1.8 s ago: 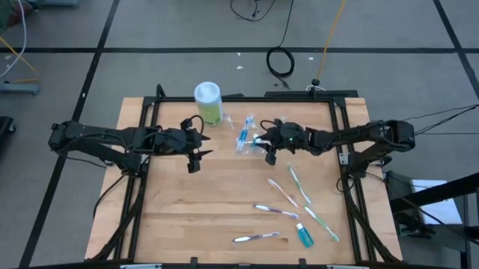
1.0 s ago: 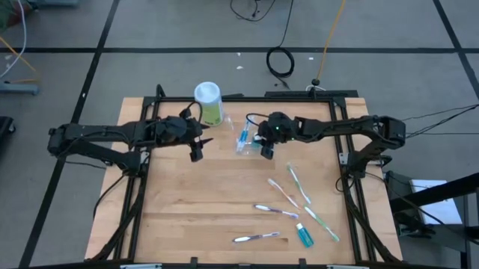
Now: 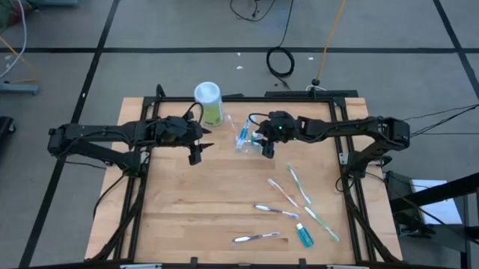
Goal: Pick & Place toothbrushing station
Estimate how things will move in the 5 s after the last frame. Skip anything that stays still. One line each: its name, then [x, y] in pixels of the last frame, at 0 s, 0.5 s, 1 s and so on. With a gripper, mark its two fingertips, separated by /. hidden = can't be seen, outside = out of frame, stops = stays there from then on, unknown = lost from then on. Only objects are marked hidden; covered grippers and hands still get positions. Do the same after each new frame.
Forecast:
pink and white toothbrush: [284, 194] [284, 194] [284, 194] [284, 194] [284, 194] [285, 194] [286, 194] [287, 196] [283, 192] [279, 158] [274, 133]
green and white toothbrush: [299, 184] [299, 184] [299, 184] hidden hidden hidden [299, 184] [300, 184] hidden [306, 176] [306, 176]
robot's left gripper: [211, 132]/[213, 143] [212, 137]/[214, 148] [214, 143]/[215, 154] [214, 149]/[214, 160] stops
robot's right gripper: [253, 140]/[255, 132] [261, 157]/[263, 150] [296, 180]/[300, 174] [309, 206]/[314, 200] [283, 185]/[287, 179] [277, 186]/[280, 180] [277, 187]/[279, 180] [279, 191]/[281, 185] [279, 186]/[279, 186] [258, 161]/[258, 161] [257, 119]/[258, 119]

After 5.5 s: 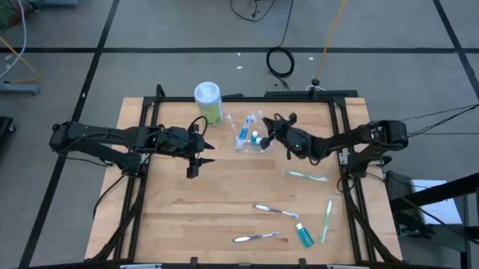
pink and white toothbrush: [266, 127] [267, 131] [268, 134] [269, 138] stops
robot's left gripper: [214, 149]/[214, 160] [214, 149]/[214, 160] [214, 149]/[214, 160] [214, 149]/[215, 160] [215, 153]/[215, 165] [224, 167]/[222, 179] [240, 175]/[239, 187] [262, 205]/[259, 217] [276, 225]/[276, 237] [268, 225]/[268, 236] [268, 228]/[268, 238]
robot's right gripper: [263, 119]/[264, 119] [273, 129]/[273, 128] [273, 134]/[274, 134] [271, 136]/[276, 131] [273, 143]/[278, 137] [268, 178]/[268, 170] [267, 174]/[268, 166] stops

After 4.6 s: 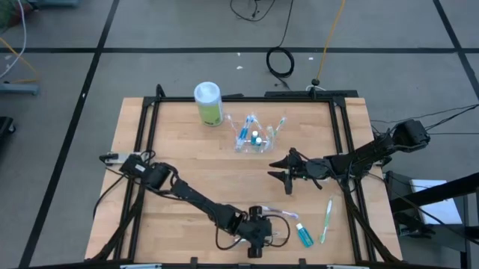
purple and white toothbrush: [256, 237] [254, 227] [251, 216] [249, 206] [248, 173] [246, 140] [245, 134] stops
robot's left gripper: [269, 228]/[269, 239] [267, 229]/[268, 237] [262, 232]/[262, 232] [258, 203]/[258, 204] [256, 164]/[256, 164] [255, 137]/[255, 137] [243, 120]/[244, 120] [253, 125]/[253, 125] [249, 123]/[249, 123] [243, 132]/[244, 133] [240, 129]/[242, 131]

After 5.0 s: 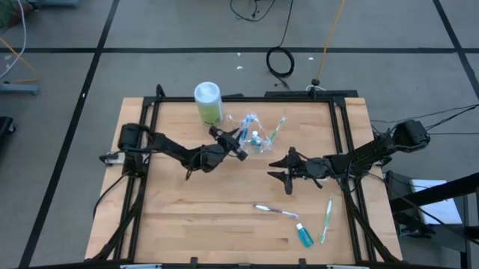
robot's left gripper: [240, 129]/[242, 131] [233, 130]/[239, 137] [231, 132]/[237, 140] [232, 134]/[239, 142] stops
robot's right gripper: [268, 172]/[269, 165] [267, 170]/[267, 163] [263, 205]/[260, 197] [298, 235]/[303, 232] [302, 229]/[307, 225] [299, 227]/[303, 222] [295, 229]/[298, 224] [298, 231]/[301, 225] [300, 230]/[303, 224] [305, 227]/[310, 224] [301, 233]/[306, 230]

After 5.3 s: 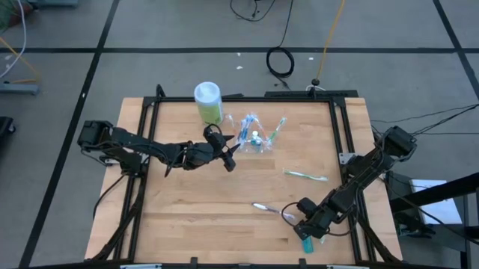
purple and white toothbrush: [274, 211] [274, 211] [274, 211] [274, 211] [274, 211] [273, 211] [268, 209] [263, 207] stops
teal mouthwash bottle: [307, 241] [306, 245] [304, 241] [303, 236] [303, 236] [304, 236] [302, 233] [288, 206] [265, 167] [252, 146] [251, 137]
robot's right gripper: [302, 232]/[307, 228] [303, 233]/[305, 231] [297, 227]/[299, 225] [297, 229]/[299, 226] [296, 231]/[301, 225] [297, 229]/[301, 224] [296, 227]/[298, 224] [284, 212]/[285, 209] [261, 161]/[262, 156] [244, 141]/[246, 137] [248, 131]/[250, 127]

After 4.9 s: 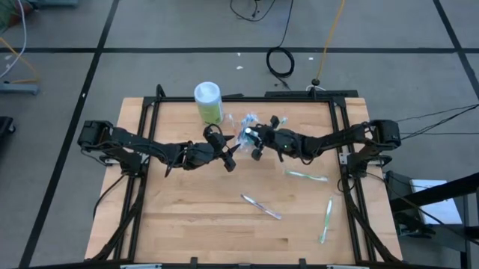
green and white toothbrush: [306, 176] [306, 176] [306, 176] [306, 176] [306, 176] [306, 176] hidden [306, 176] [306, 176] [302, 175] [291, 172]
robot's right gripper: [246, 132]/[248, 129] [249, 134]/[251, 130] [250, 137]/[253, 133] [252, 139]/[255, 135] [251, 140]/[255, 133] [259, 154]/[262, 147] [277, 187]/[280, 182] [308, 178]/[314, 175] [317, 180]/[321, 174] [320, 179]/[321, 178] [301, 172]/[301, 172]

